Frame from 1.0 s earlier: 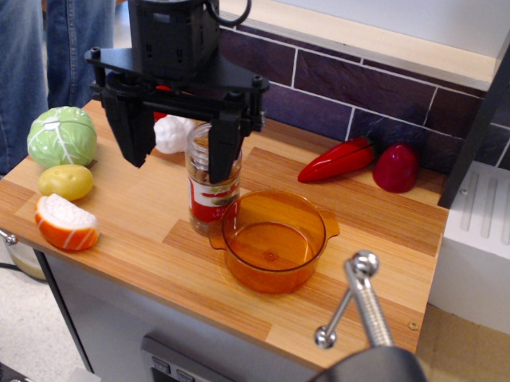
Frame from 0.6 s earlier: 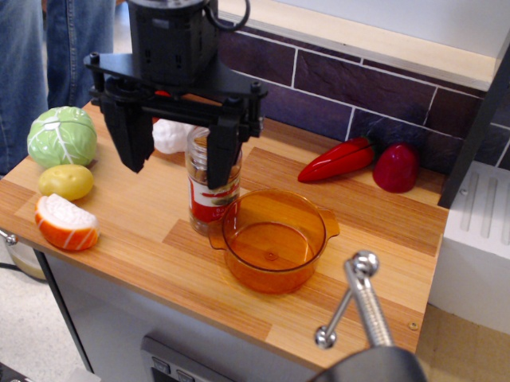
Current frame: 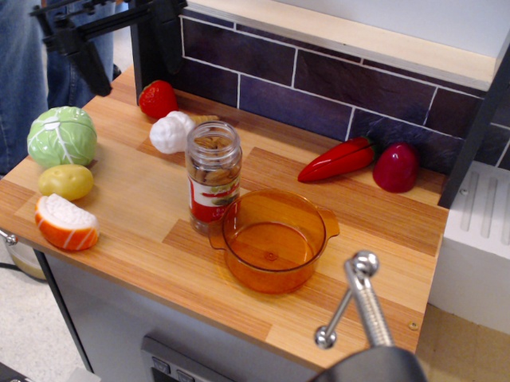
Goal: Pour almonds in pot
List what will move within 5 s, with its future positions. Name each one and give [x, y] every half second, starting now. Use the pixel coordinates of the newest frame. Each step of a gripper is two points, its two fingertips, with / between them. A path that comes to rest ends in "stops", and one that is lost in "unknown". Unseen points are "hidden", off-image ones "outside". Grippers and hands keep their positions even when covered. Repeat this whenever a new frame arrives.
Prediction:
clear almond jar with red label: [214, 179] [214, 179] [214, 179] [212, 186] [198, 201] [197, 181] [195, 162] [211, 143] [203, 152] [203, 170] [221, 192]
transparent orange pot: [273, 240] [273, 240] [273, 240] [277, 244] [278, 244] [280, 246] stops
black robot gripper: [104, 95]/[174, 73] [126, 103]/[186, 85] [142, 148]/[200, 131] [162, 173]/[222, 156] [161, 213]/[224, 197] [159, 195]/[216, 176] [158, 177]/[208, 156] [178, 159]/[212, 137] [171, 167]/[198, 142] [181, 180]/[193, 152] [211, 198]/[190, 166]

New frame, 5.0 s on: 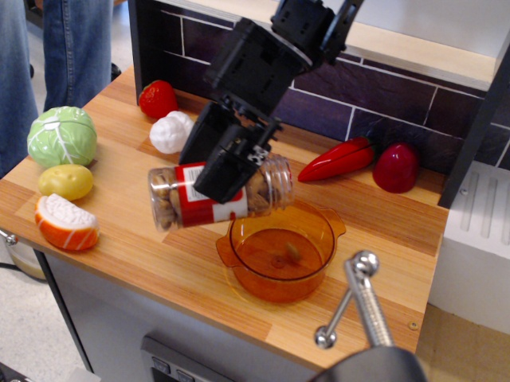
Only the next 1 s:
clear almond jar with red label: [221, 192] [224, 220] [216, 228]
black robot gripper: [211, 198]/[190, 166] [218, 222]/[190, 190] [214, 228]/[181, 197]

